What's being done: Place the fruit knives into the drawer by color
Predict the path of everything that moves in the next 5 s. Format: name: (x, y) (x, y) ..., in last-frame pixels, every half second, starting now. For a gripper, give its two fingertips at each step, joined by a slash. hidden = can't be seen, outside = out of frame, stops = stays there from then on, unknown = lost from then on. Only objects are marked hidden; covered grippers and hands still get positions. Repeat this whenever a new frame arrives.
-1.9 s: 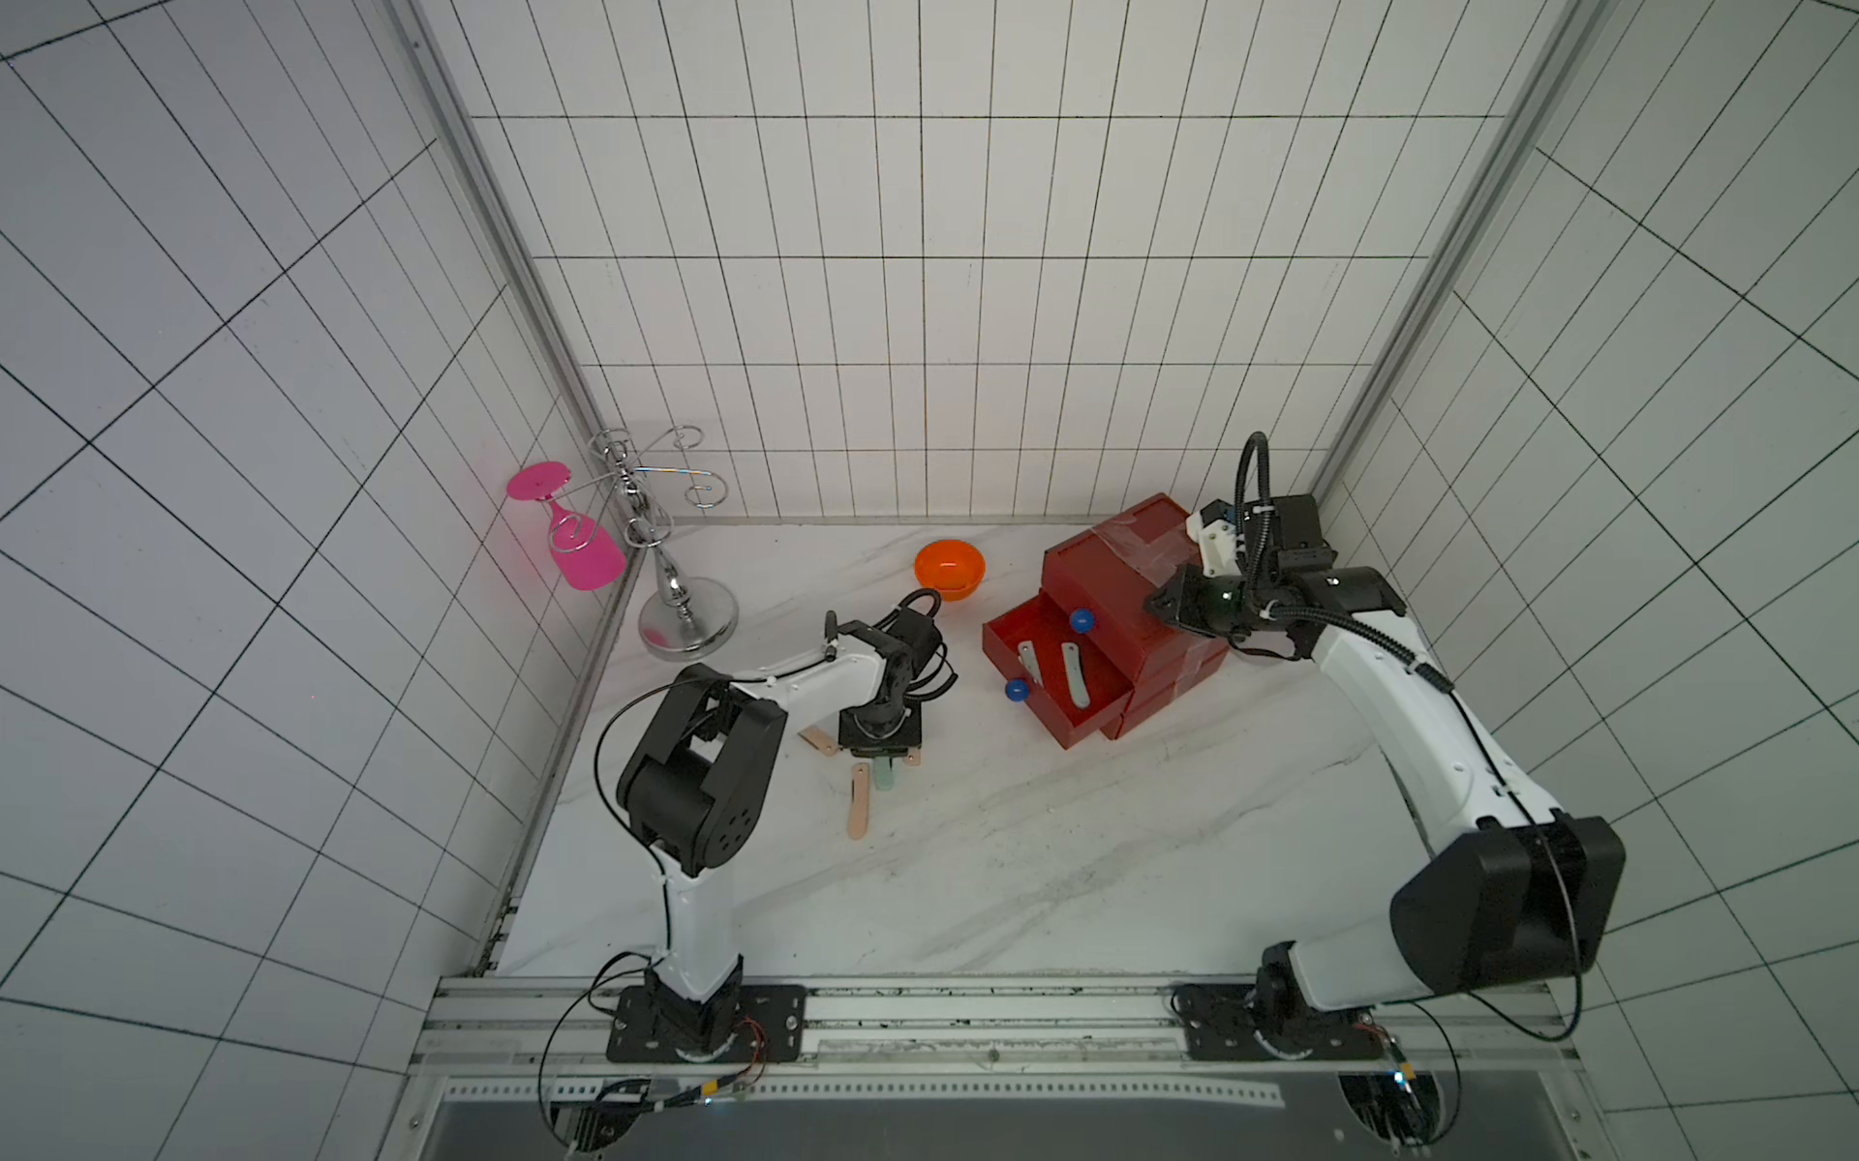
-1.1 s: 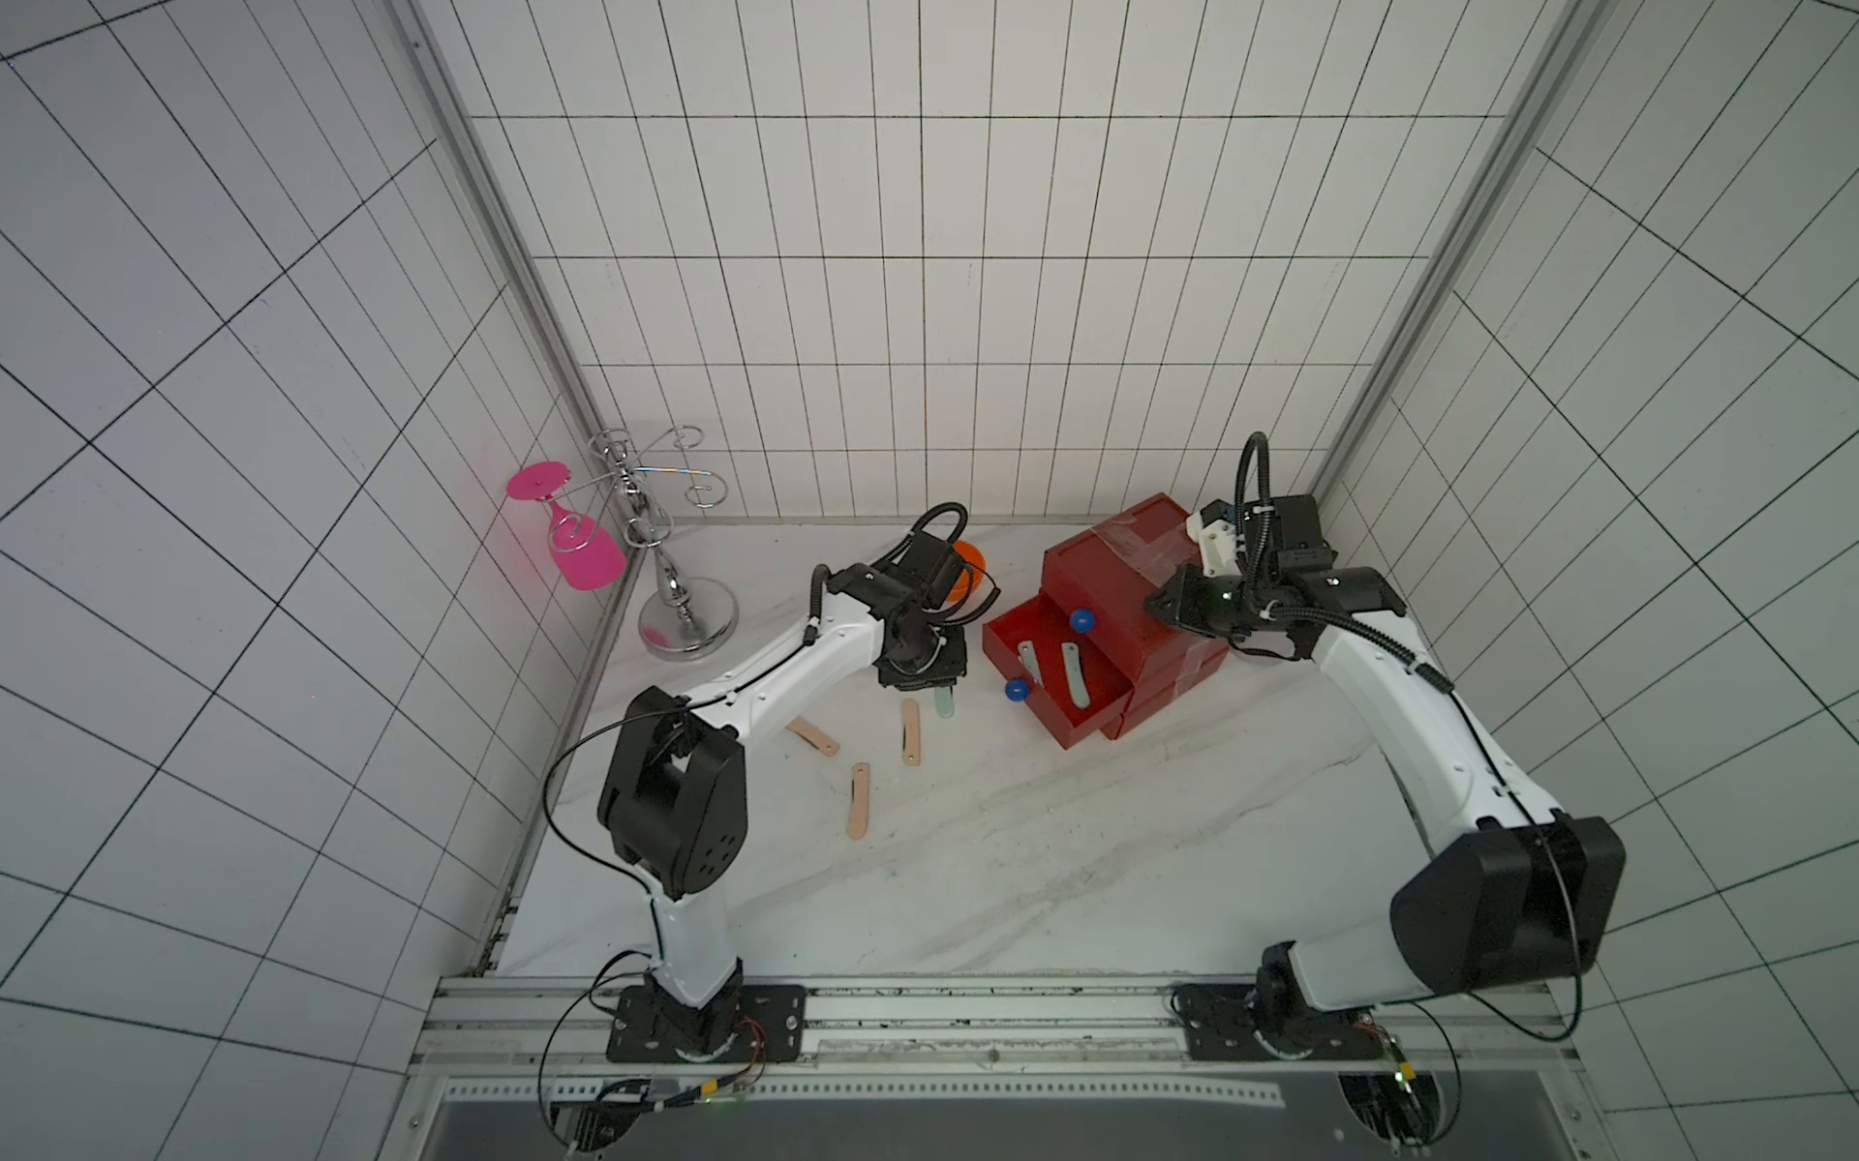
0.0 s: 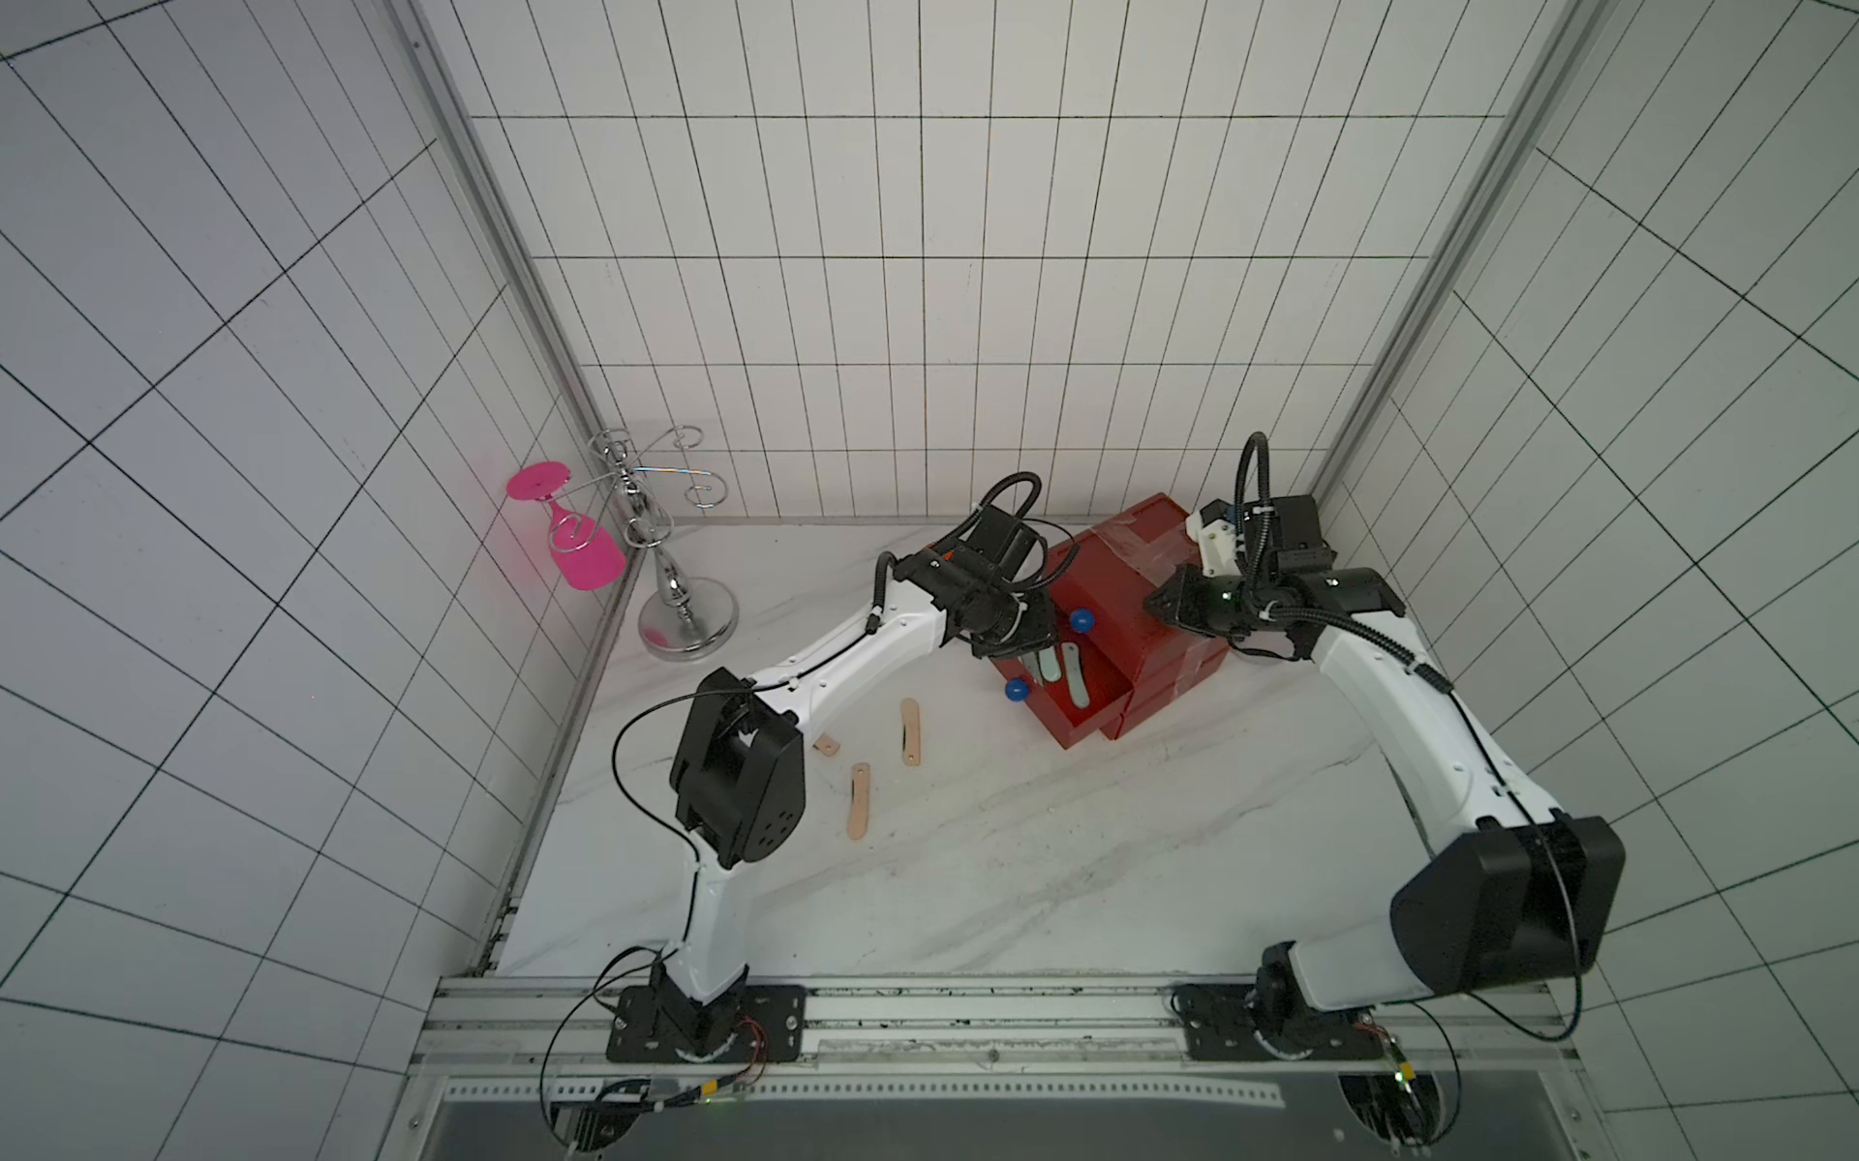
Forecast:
mint green fruit knife: (1046, 656) (1043, 661) (1046, 665) (1049, 673) (1051, 673) (1051, 673) (1051, 673) (1054, 673) (1073, 661) (1090, 652) hidden
red drawer with blue knob: (1057, 668) (1057, 668) (1057, 668) (1057, 668) (1057, 668) (1057, 668) (1057, 668) (1062, 668) (1082, 655) (1099, 644) (1112, 636)
left gripper: (1037, 647)/(1051, 644) (1034, 655)/(1049, 652) (1037, 659)/(1052, 656) (1031, 660)/(1057, 651) (1022, 633)/(1048, 624) (972, 679)/(995, 670) (973, 693)/(989, 684) (992, 694)/(1004, 685) (1017, 683)/(1028, 675) (1035, 673)/(1047, 665) (1049, 665)/(1060, 656)

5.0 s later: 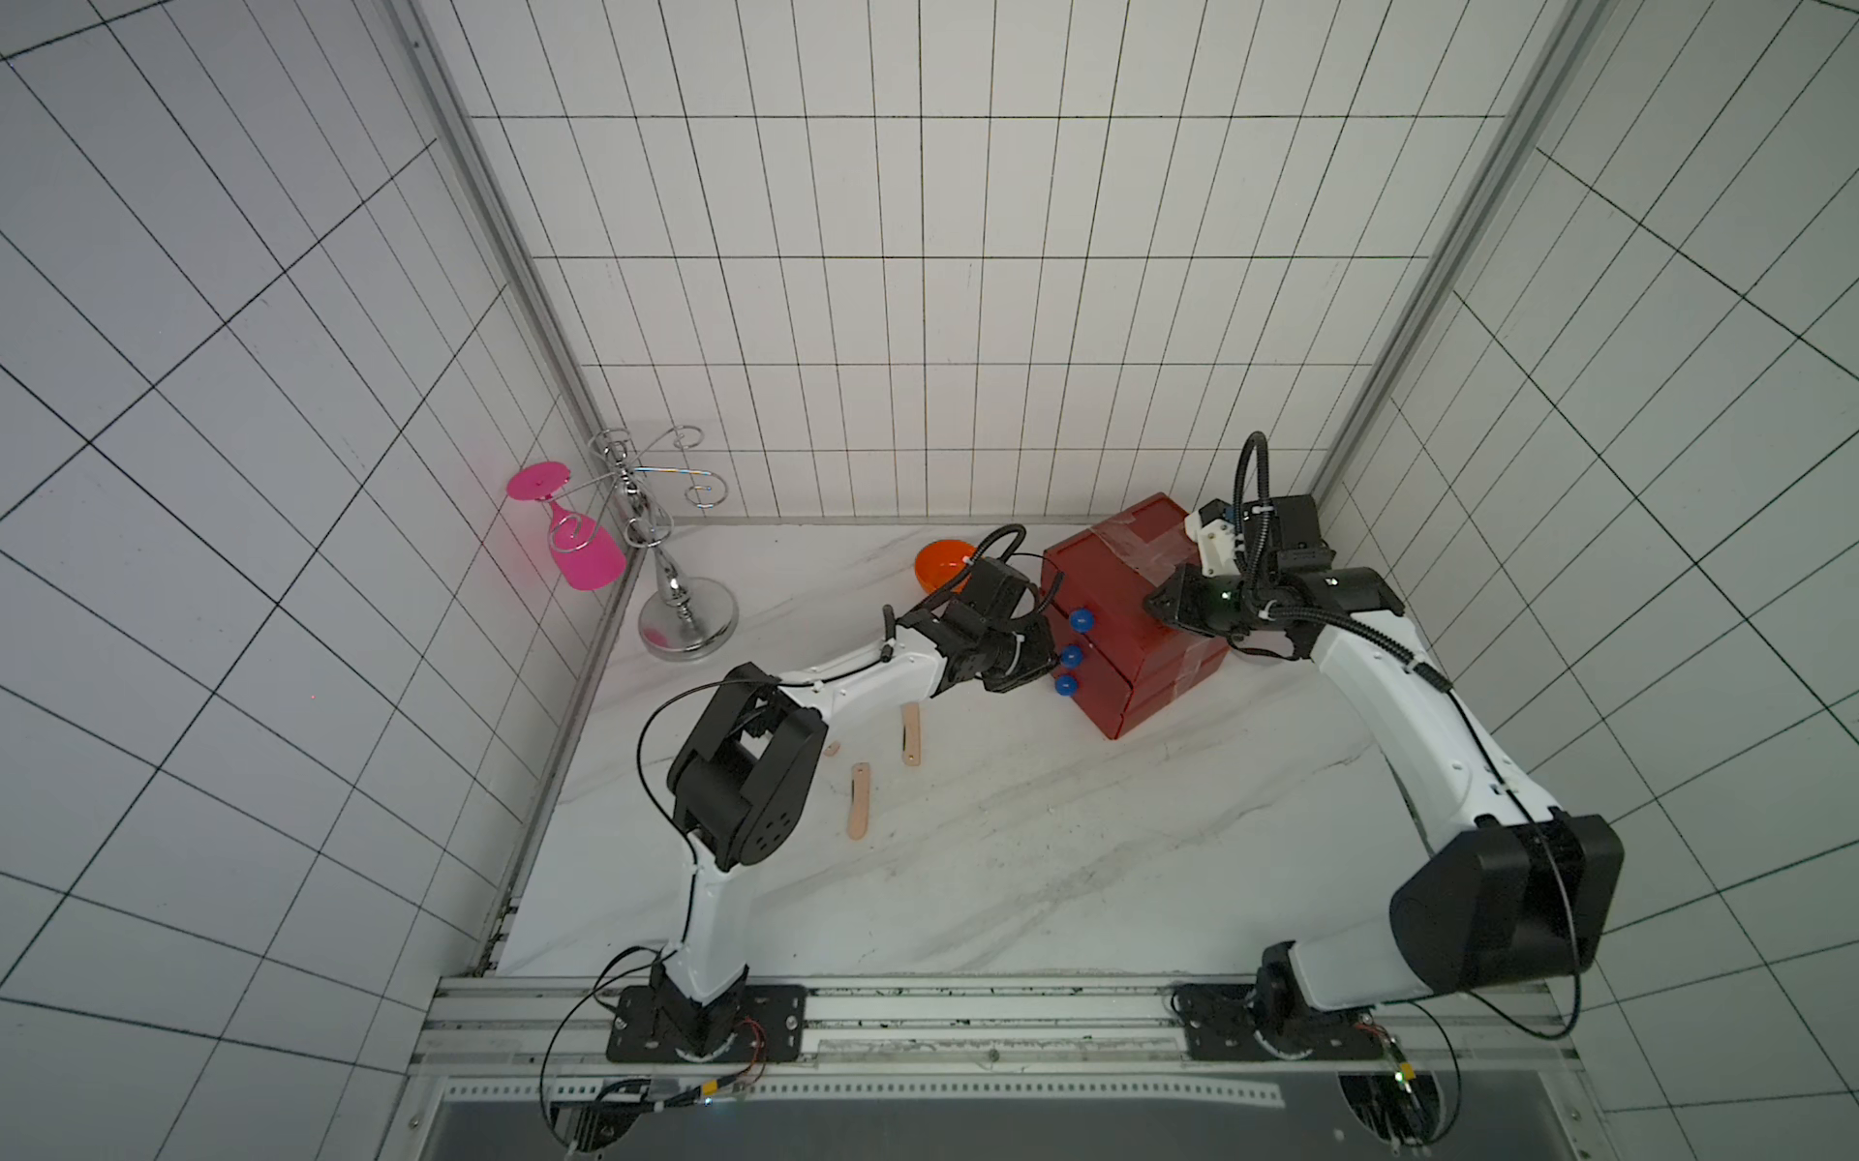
red drawer with blue knob: (1101, 670) (1101, 670) (1101, 670) (1101, 670) (1101, 670) (1101, 670) (1101, 670) (1088, 676) (1063, 688) (1051, 694) (1046, 697)
left gripper: (1049, 665)/(1060, 656) (1054, 653)/(1066, 644) (1044, 666)/(1058, 652) (1039, 682)/(1051, 666) (1048, 693)/(1055, 672) (1061, 696)/(1064, 674) (1068, 691)/(1066, 676) (1055, 698)/(1052, 685) (1028, 711)/(1025, 700) (1014, 717)/(1011, 705) (1002, 726)/(999, 702)

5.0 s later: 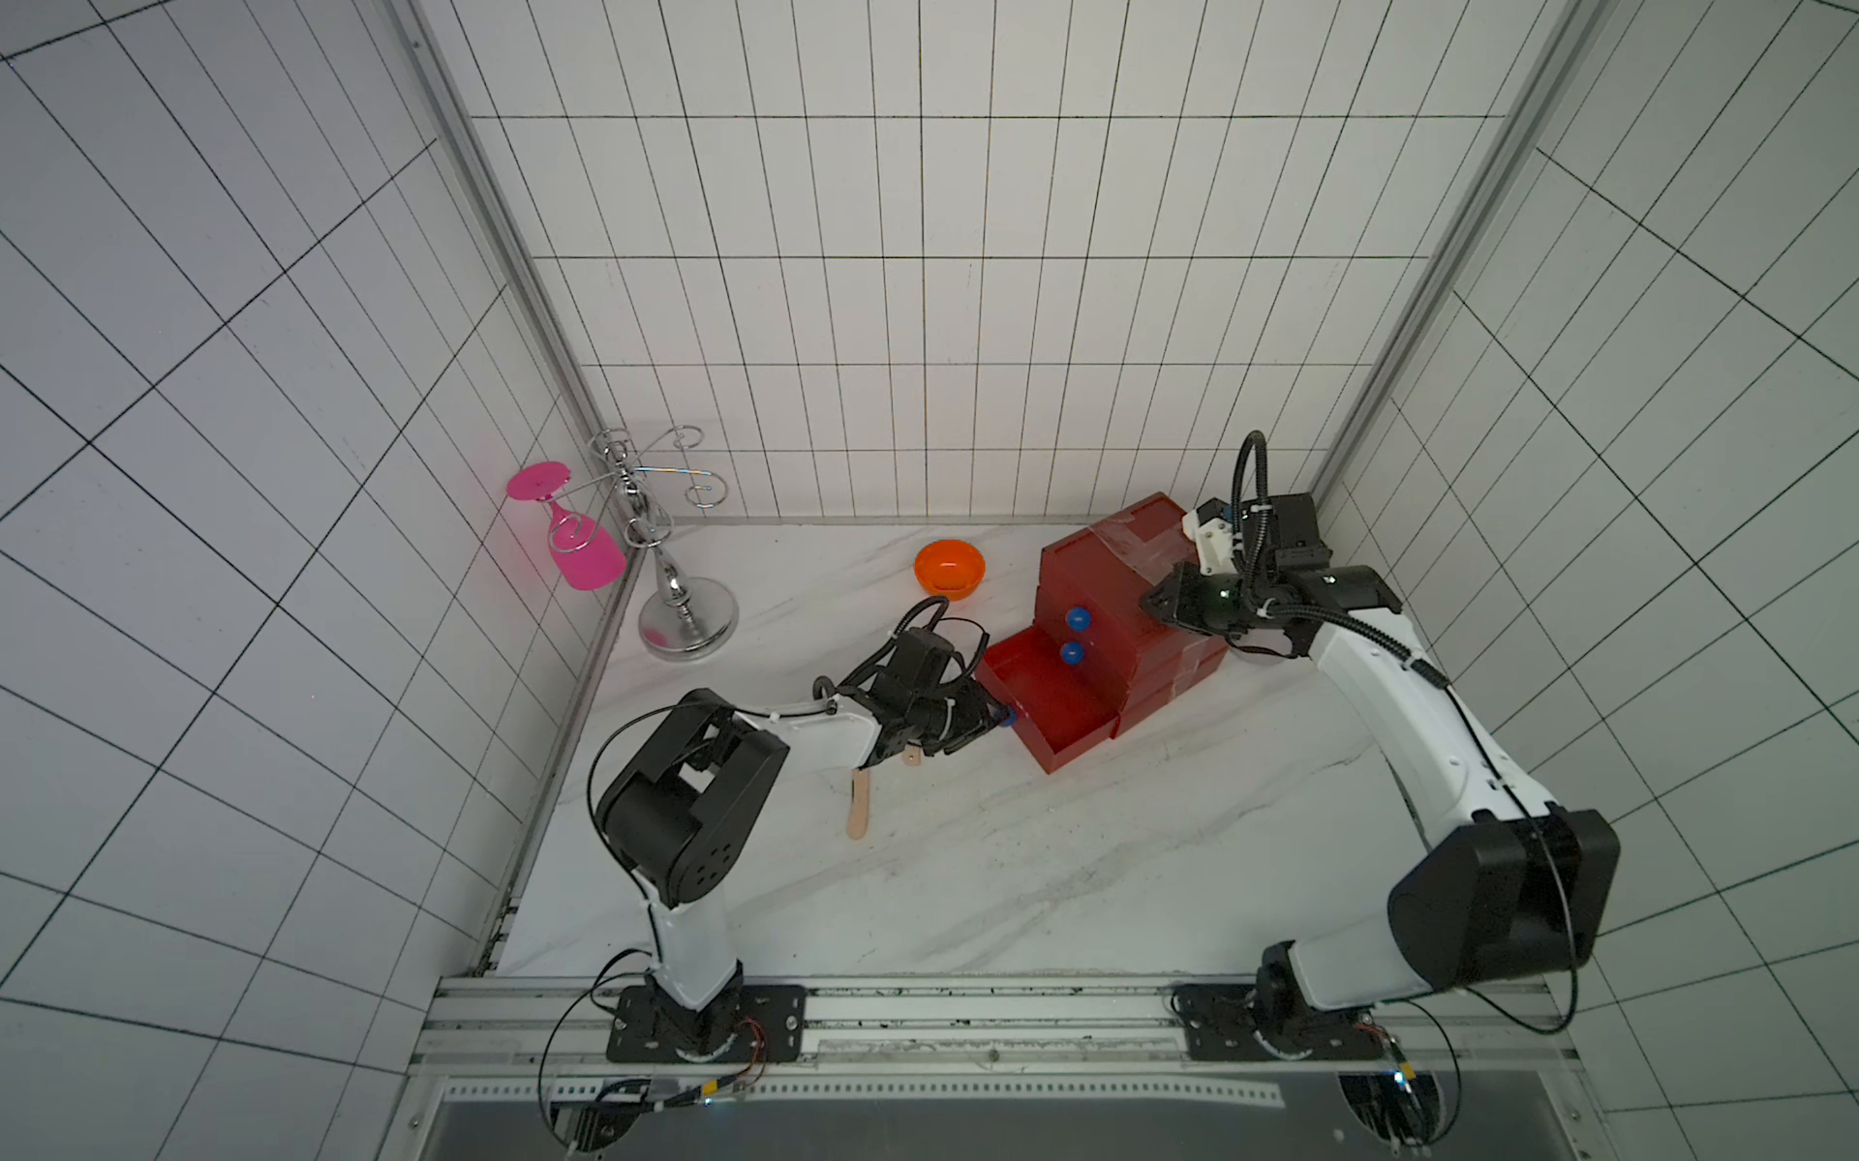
peach fruit knife: hidden hidden hidden (813, 737) (813, 736) (811, 735) (810, 734) (819, 740) (886, 714) (969, 689) (1018, 681)
left gripper: (1002, 726)/(999, 702) (940, 739)/(953, 721) (877, 752)/(906, 740) (819, 752)/(852, 740) (797, 748)/(828, 736) (798, 742)/(823, 730) (802, 737)/(816, 726) (810, 743)/(825, 734) (877, 714)/(892, 705) (960, 689)/(975, 683) (1009, 681)/(1024, 675)

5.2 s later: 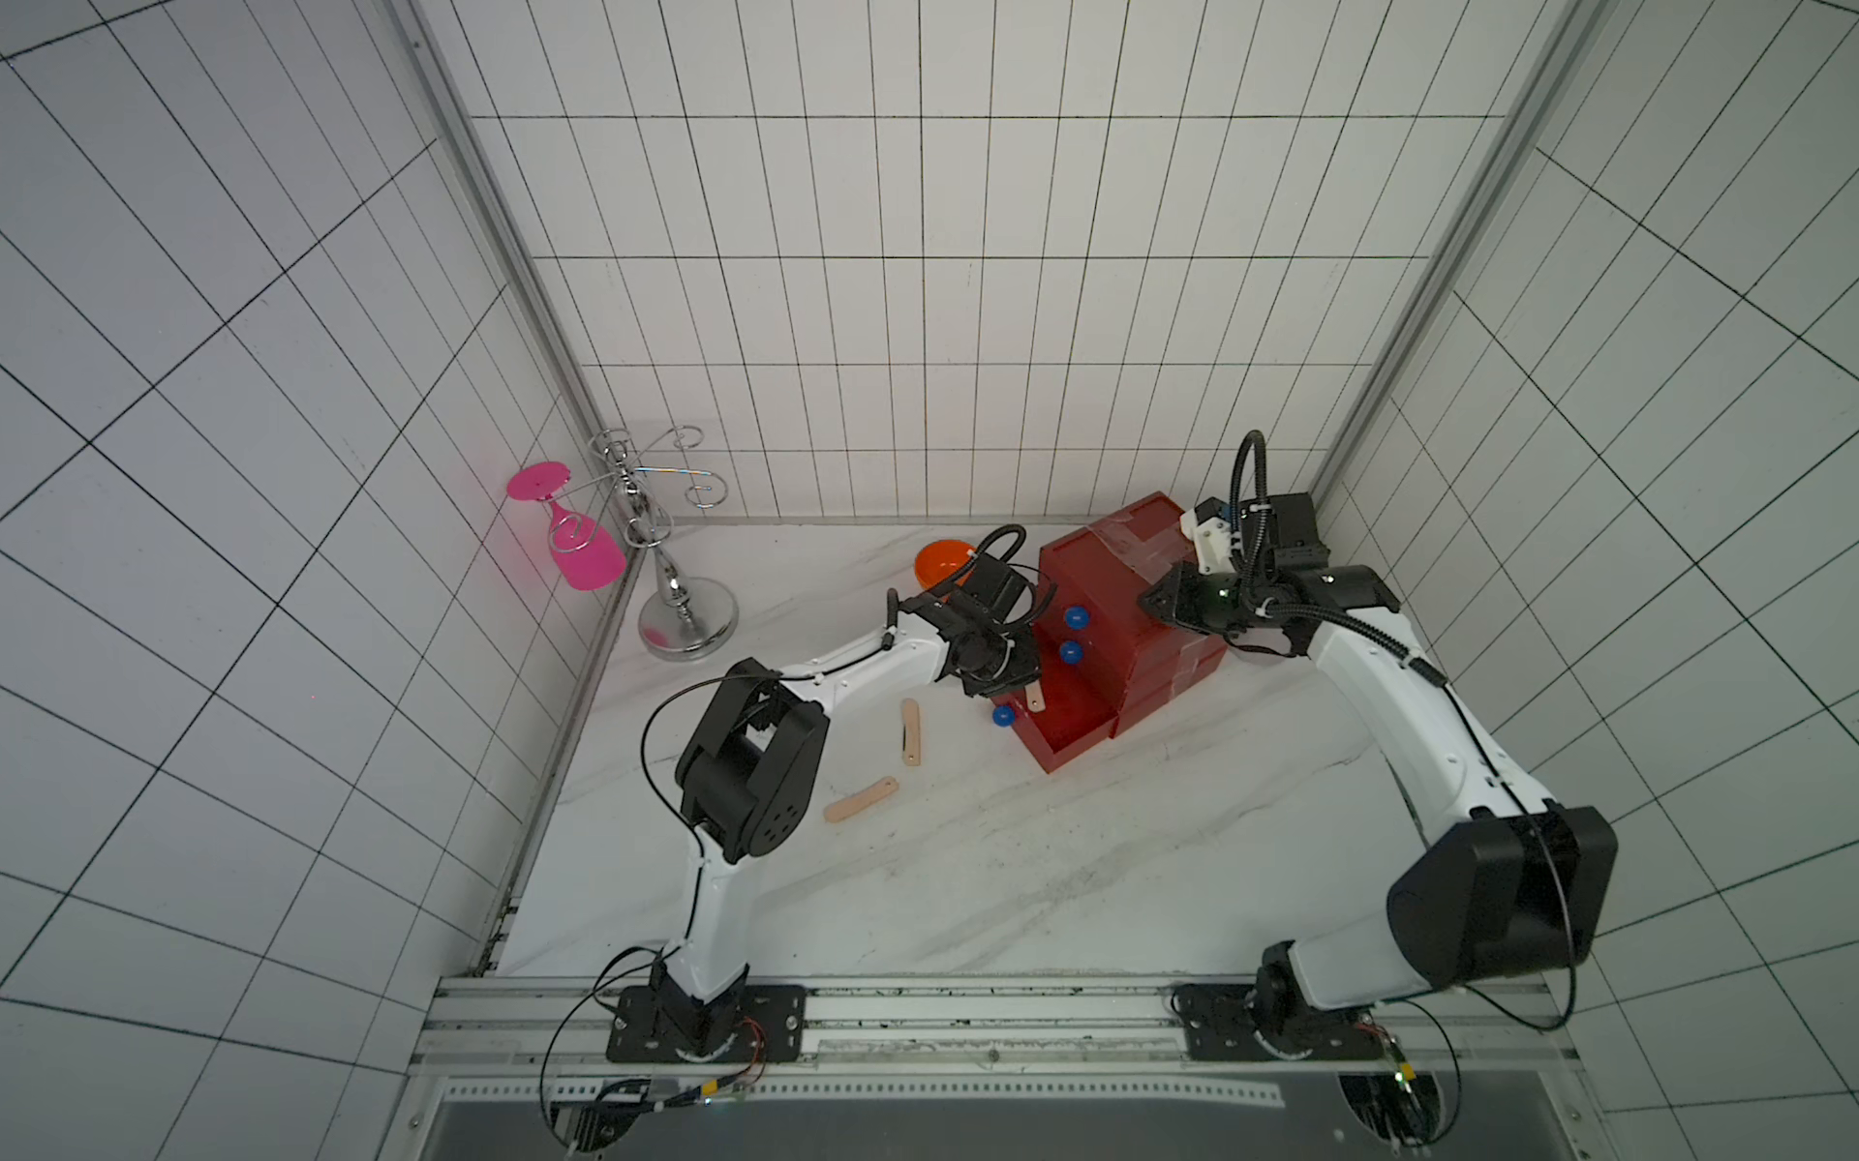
left gripper: (1019, 682)/(1034, 676) (1022, 687)/(1037, 681) (1022, 691)/(1037, 685) (1021, 692)/(1039, 684) (1017, 694)/(1043, 682) (1011, 656)/(1037, 647) (954, 692)/(983, 688) (898, 729)/(929, 729) (898, 731)/(922, 731) (896, 733)/(913, 733) (893, 739)/(907, 739)

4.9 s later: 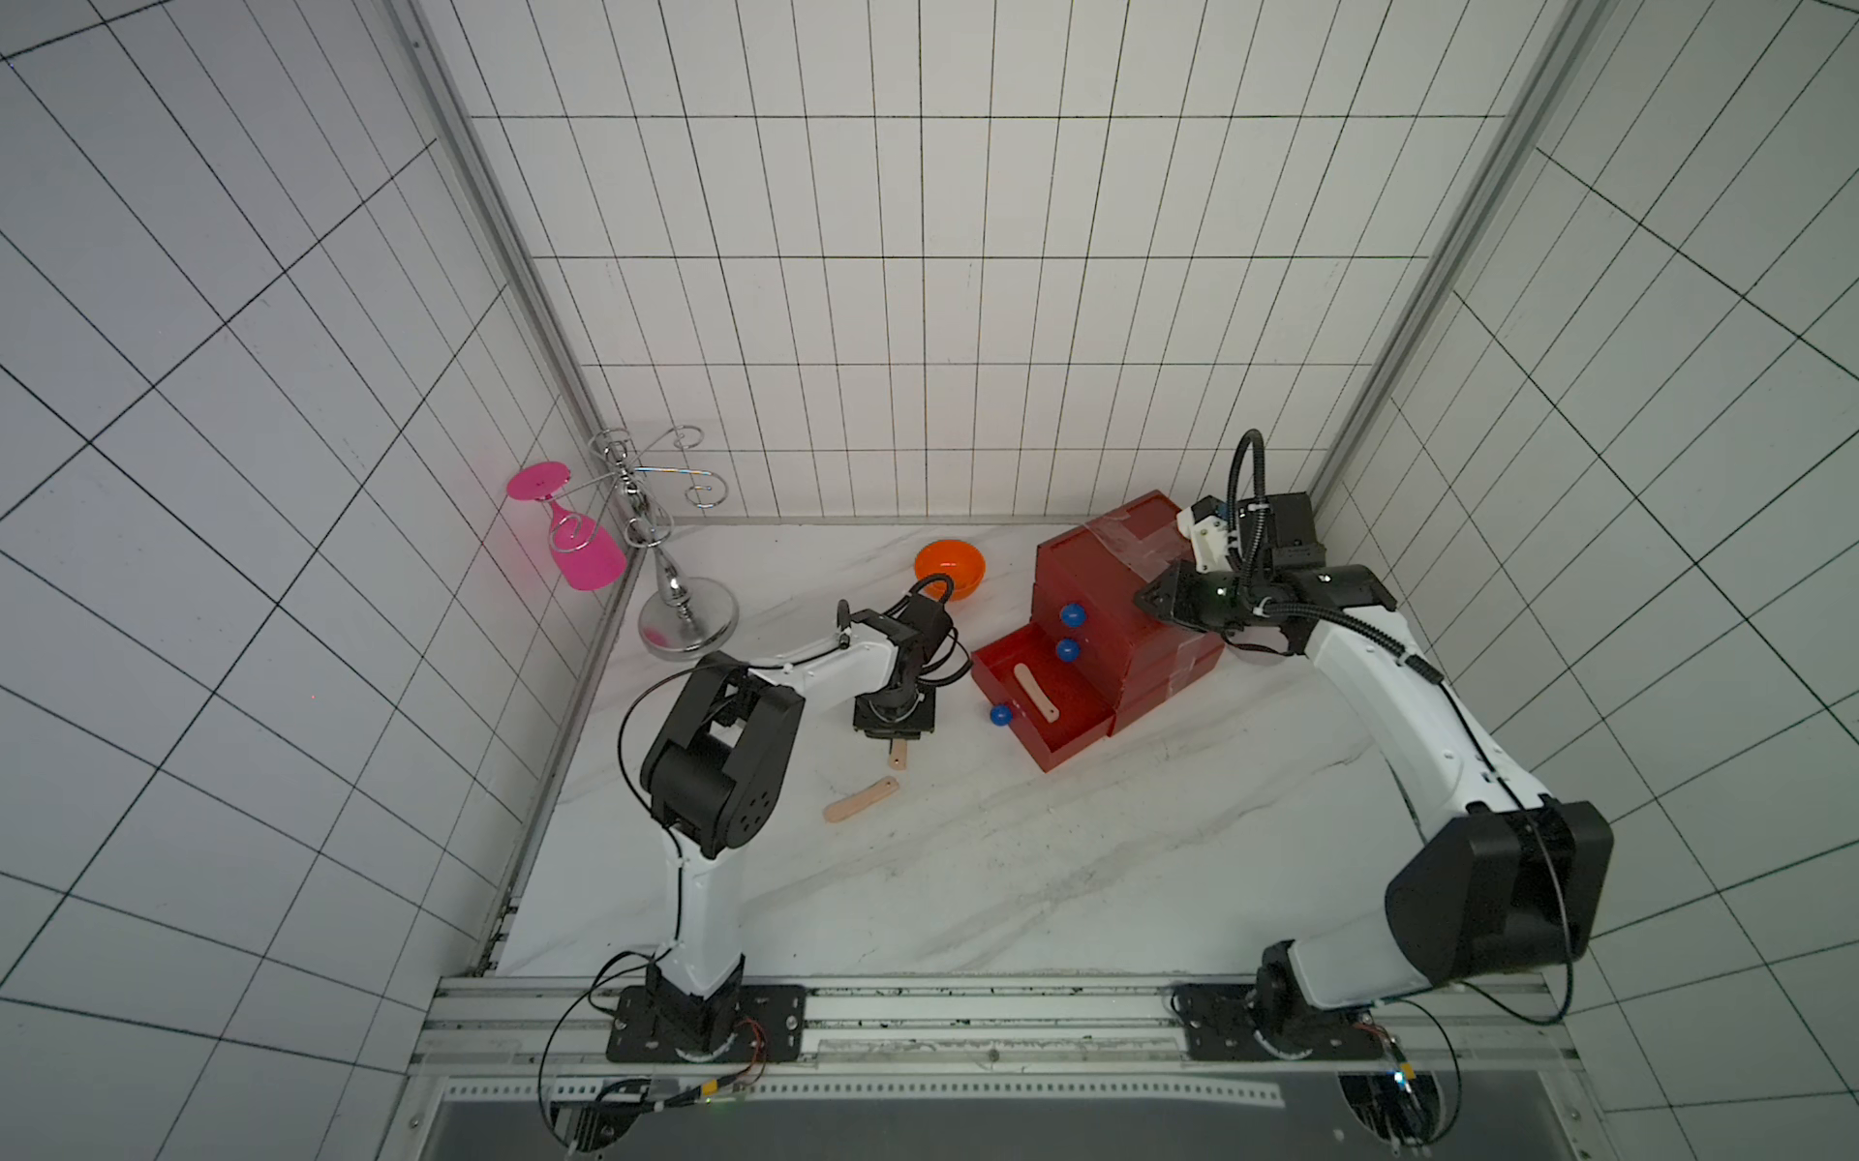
peach fruit knife: (898, 740) (906, 744) (924, 732) (960, 705) (995, 689) (1015, 692) (1032, 695) stops
left gripper: (892, 737)/(906, 737) (898, 741)/(912, 741) (915, 729)/(930, 729) (951, 701)/(966, 698) (987, 684)/(1001, 680) (1007, 688)/(1021, 683) (1024, 691)/(1038, 685) (1030, 693)/(1044, 687) (1031, 684)/(1049, 678) (1031, 671)/(1053, 665) (1031, 658)/(1056, 653)

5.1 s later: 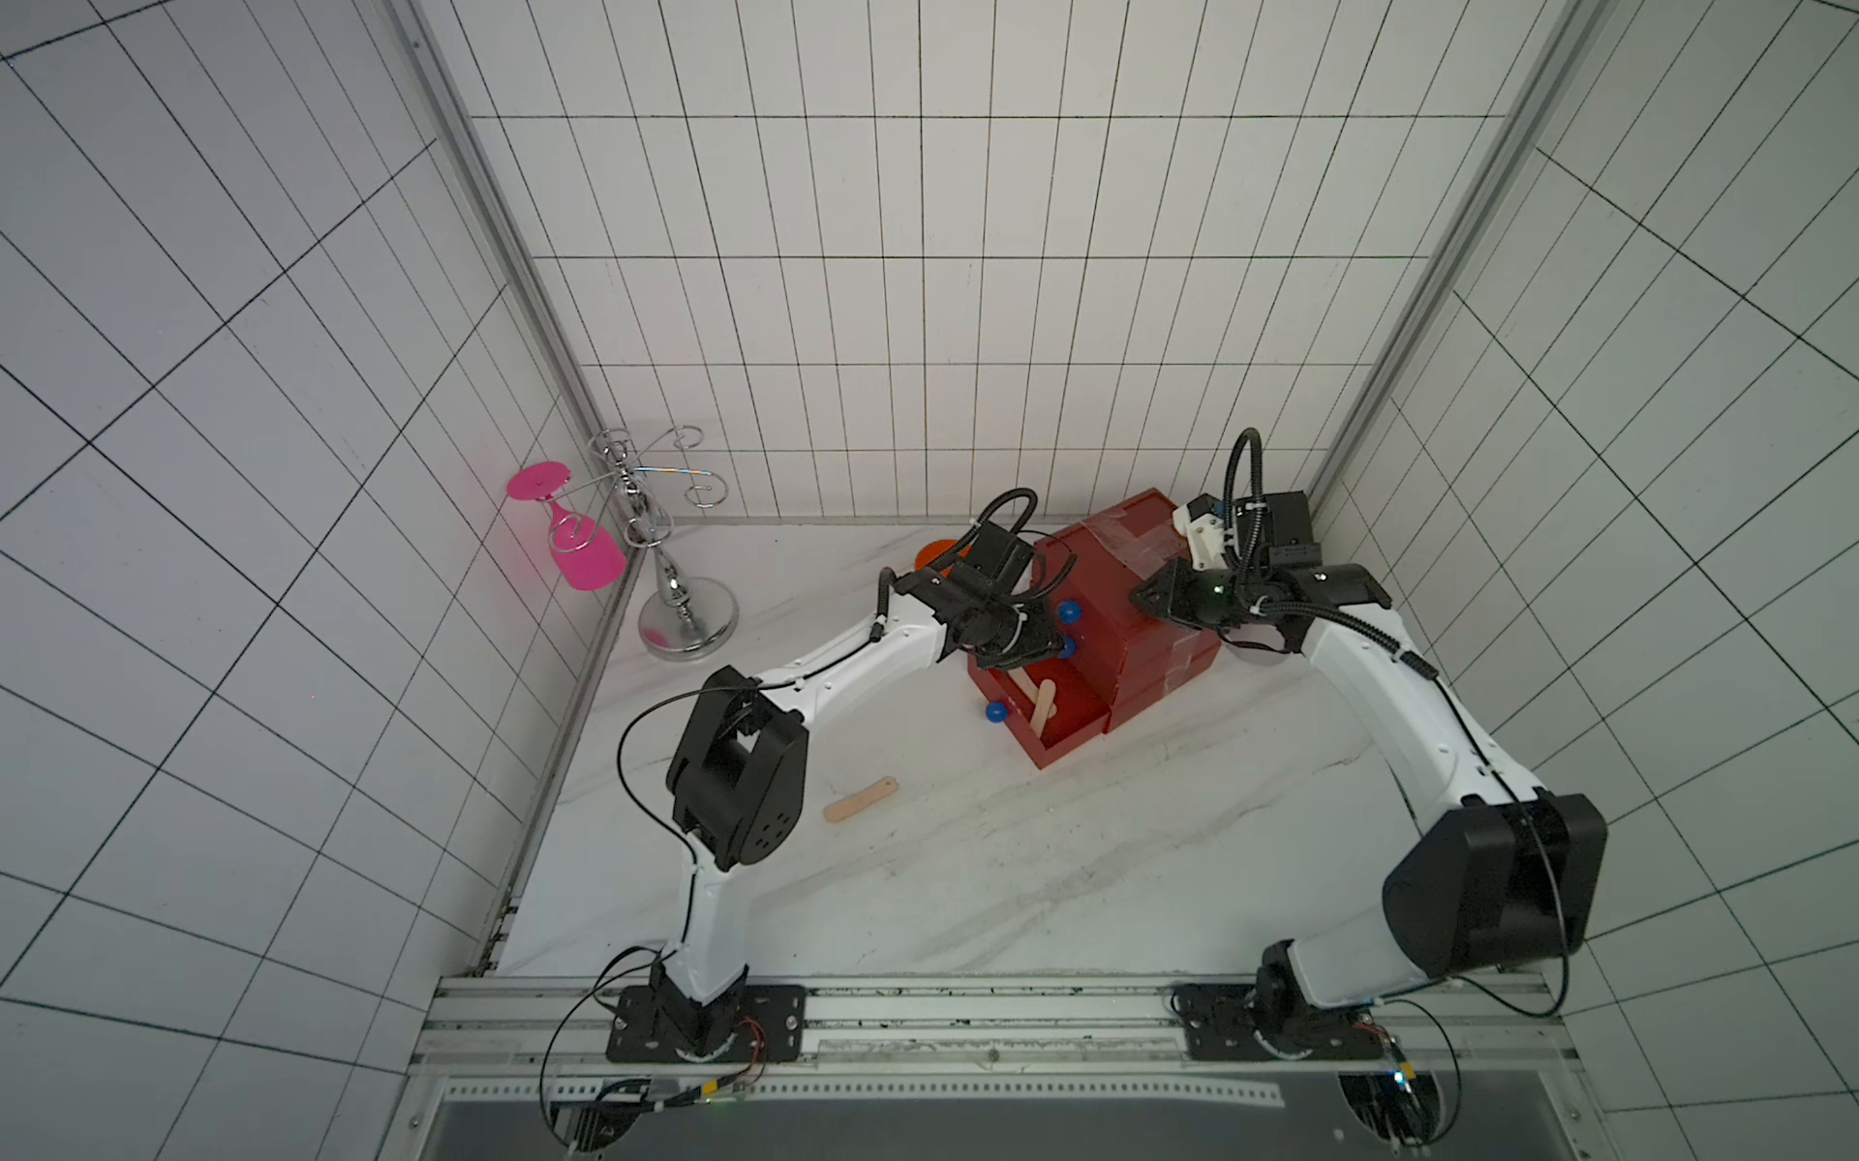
peach fruit knife: (863, 798) (863, 798) (863, 798) (863, 798) (863, 799) (863, 802) (866, 804) (867, 800) (871, 781) (912, 740) (958, 703)
left gripper: (1031, 656)/(1057, 650) (961, 700)/(985, 700) (880, 760)/(906, 769) (859, 786)/(885, 799) (857, 791)/(882, 804) (857, 793)/(879, 803) (860, 795)/(875, 801) (864, 791)/(878, 797) (869, 772)/(883, 778) (906, 731)/(921, 737) (952, 694)/(966, 698)

